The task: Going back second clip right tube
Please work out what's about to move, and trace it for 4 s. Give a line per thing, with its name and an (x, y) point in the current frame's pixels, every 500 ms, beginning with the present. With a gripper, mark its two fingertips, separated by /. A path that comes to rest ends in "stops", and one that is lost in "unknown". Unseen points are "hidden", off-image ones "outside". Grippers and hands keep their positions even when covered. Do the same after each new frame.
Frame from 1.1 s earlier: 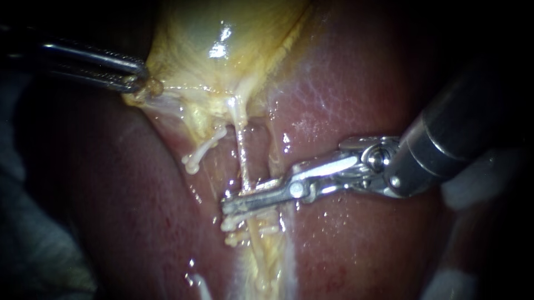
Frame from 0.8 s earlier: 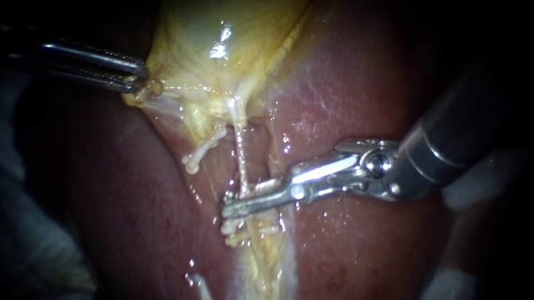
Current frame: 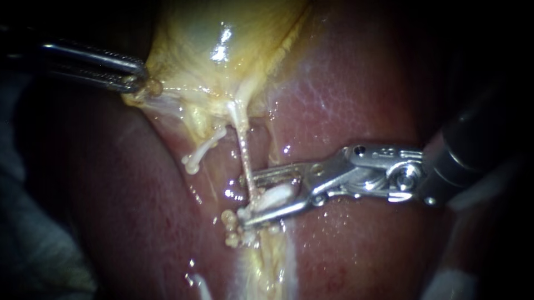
yellow-green gallbladder: (222, 55) (222, 57) (222, 58) (222, 56) (222, 55) (222, 55) (226, 56) (238, 59) (245, 62)
white plastic clip: (265, 201) (263, 208) (263, 211) (249, 212) (245, 201) (256, 199) (259, 200) (266, 201) (271, 202)
white plastic clip: (263, 212) (262, 216) (262, 218) (249, 225) (244, 214) (253, 212) (255, 213) (262, 213) (267, 213)
left gripper: (150, 73)/(145, 88) (150, 73)/(145, 88) (150, 73)/(145, 88) (150, 73)/(145, 88) (150, 73)/(145, 88) (150, 73)/(145, 88) (156, 76)/(151, 91) (173, 83)/(168, 97) (187, 86)/(181, 100)
right gripper: (241, 179)/(241, 224) (242, 188)/(244, 238) (243, 191)/(246, 243) (244, 198)/(252, 252) (244, 179)/(243, 227) (275, 154)/(279, 207) (310, 143)/(313, 200) (317, 140)/(320, 198) (317, 140)/(320, 198)

